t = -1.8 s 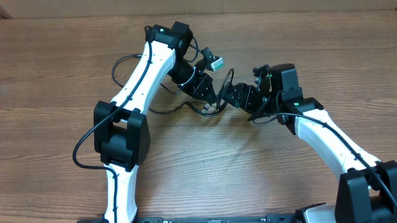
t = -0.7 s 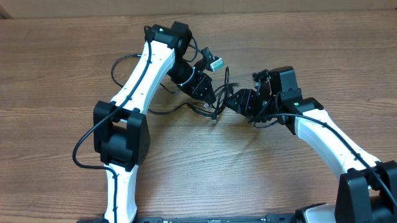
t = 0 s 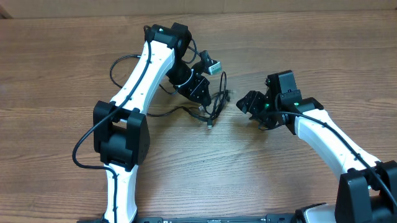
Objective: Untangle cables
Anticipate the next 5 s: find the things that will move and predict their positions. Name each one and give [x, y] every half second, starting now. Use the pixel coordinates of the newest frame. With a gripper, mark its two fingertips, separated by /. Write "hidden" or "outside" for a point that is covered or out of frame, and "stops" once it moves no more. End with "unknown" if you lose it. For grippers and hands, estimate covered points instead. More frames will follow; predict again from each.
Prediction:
tangled black cables: [198, 105] [202, 109] [205, 113] [205, 119] [205, 118] [202, 119] [203, 119] [206, 118] [206, 118] [206, 118] [202, 112]
robot's left gripper: [210, 103]/[210, 104] [219, 109]/[219, 109] [217, 108]/[220, 111] [214, 102]/[220, 107] [215, 94]/[224, 98] [205, 88]/[215, 90] [204, 89]/[215, 91] [208, 92]/[223, 95] [232, 98]/[246, 107] [229, 106]/[242, 116] [230, 109]/[230, 109]
robot's right gripper: [239, 105]/[253, 114] [227, 96]/[240, 104] [226, 103]/[238, 111] [228, 111]/[241, 119] [239, 109]/[253, 117] [225, 117]/[228, 118] [218, 112]/[218, 112] [256, 98]/[263, 102] [276, 105]/[284, 113] stops

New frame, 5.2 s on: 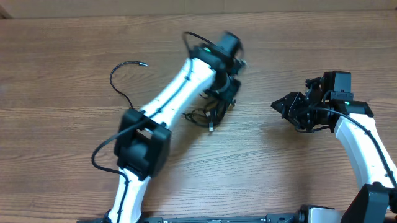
tangled black cables: [200, 107] [203, 98] [215, 102] [216, 100] [217, 98] [218, 95] [214, 92] [207, 93] [204, 93] stops
robot's left gripper: [228, 98]/[229, 98] [229, 87]/[230, 87] [242, 92]/[242, 92] [243, 92]/[243, 92] [242, 92]/[242, 92] [246, 86]/[246, 86] [234, 79]/[234, 79] [214, 77]/[214, 77] [201, 84]/[202, 84] [215, 83]/[215, 83] [225, 84]/[225, 84]
robot's right gripper: [273, 106]/[282, 113] [256, 99]/[265, 106] [243, 94]/[250, 104] [244, 89]/[250, 102] [247, 86]/[250, 100] [247, 83]/[248, 86] [247, 85]/[247, 85] [253, 98]/[253, 98] [266, 106]/[267, 107] [245, 100]/[255, 110] [246, 93]/[251, 103]

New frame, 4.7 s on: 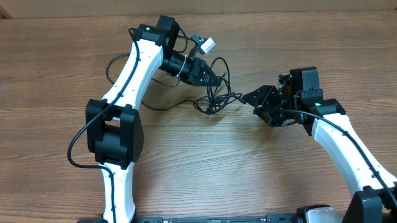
tangled black cables: [201, 94] [206, 95] [212, 96] [207, 96] [201, 95] [209, 96] [215, 96] [220, 96] [221, 97] [219, 99] [206, 101]
robot's left gripper: [220, 83]/[220, 83] [228, 86]/[228, 86] [233, 87]/[233, 87] [225, 84]/[225, 84] [221, 84]/[221, 84] [230, 83]/[230, 83] [239, 88]/[239, 88] [244, 87]/[244, 87] [245, 88]/[245, 88] [238, 94]/[238, 94] [210, 95]/[210, 95]
robot's right gripper: [245, 99]/[254, 110] [247, 93]/[250, 102] [249, 98]/[249, 98] [269, 113]/[269, 113] [255, 94]/[264, 105] [241, 95]/[247, 104] [240, 97]/[244, 105] [239, 98]/[242, 105] [244, 100]/[247, 105] [244, 107]/[244, 107] [272, 105]/[272, 105]

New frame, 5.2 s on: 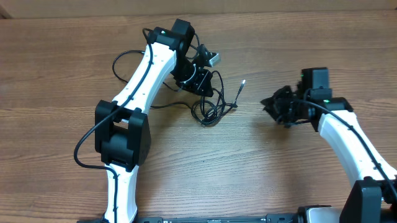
tangled black cables: [200, 102] [204, 103] [210, 104] [214, 102] [217, 101] [221, 99] [209, 103] [205, 104] stops
robot's left gripper: [213, 95]/[213, 95] [232, 104]/[232, 104] [241, 103]/[241, 103] [244, 100]/[244, 100] [247, 97]/[247, 97] [247, 97]/[247, 97] [222, 107]/[222, 107] [210, 106]/[211, 106] [210, 104]/[214, 106] [214, 114]/[218, 117] [226, 119]/[226, 119]
robot's right gripper: [261, 104]/[263, 108] [233, 112]/[238, 117] [233, 108]/[237, 114] [234, 106]/[238, 112] [234, 106]/[238, 112] [243, 109]/[244, 110] [247, 108]/[247, 108] [260, 103]/[260, 103] [256, 110]/[259, 112] [256, 110]/[259, 112] [253, 108]/[259, 113]

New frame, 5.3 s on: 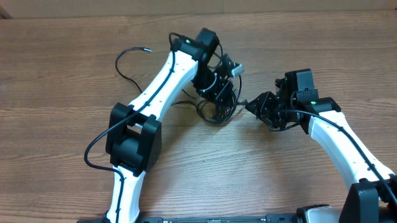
tangled black cables: [206, 100] [212, 95] [216, 91] [212, 90] [190, 87] [202, 88] [215, 93] [210, 88] [206, 86] [204, 84] [204, 80]
robot's left gripper: [232, 104]/[232, 104] [240, 97]/[240, 97] [245, 91]/[245, 91] [222, 81]/[222, 81] [213, 80]/[213, 80] [228, 83]/[228, 83] [243, 89]/[243, 89] [235, 80]/[235, 80] [233, 79]/[233, 79] stops
robot's right gripper: [247, 108]/[256, 114] [238, 97]/[246, 105] [251, 102]/[251, 102] [265, 113]/[265, 113] [252, 91]/[262, 101] [240, 99]/[246, 108] [236, 102]/[241, 109] [244, 99]/[244, 99] [227, 95]/[233, 100] [220, 102]/[229, 99] [230, 91]/[237, 90]

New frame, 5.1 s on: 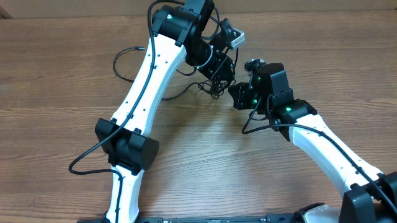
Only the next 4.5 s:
tangled black cables: [204, 79] [197, 78] [180, 77] [204, 82] [208, 84] [217, 86] [233, 90] [237, 89] [226, 82] [217, 77]
robot's left gripper: [231, 77]/[231, 77] [209, 72]/[209, 72] [202, 69]/[202, 69] [230, 79]/[230, 79] [231, 81]/[231, 81] [223, 83]/[223, 83] [222, 82]/[222, 82] [218, 81]/[218, 81] [223, 62]/[223, 62] [215, 61]/[215, 61]
robot's right gripper: [232, 89]/[233, 89] [257, 100]/[257, 100] [231, 82]/[241, 89] [219, 93]/[223, 96] [228, 97]/[228, 97] [242, 107]/[242, 107] [267, 107]/[267, 107] [275, 109]/[275, 109] [247, 107]/[247, 107] [255, 128]/[255, 128]

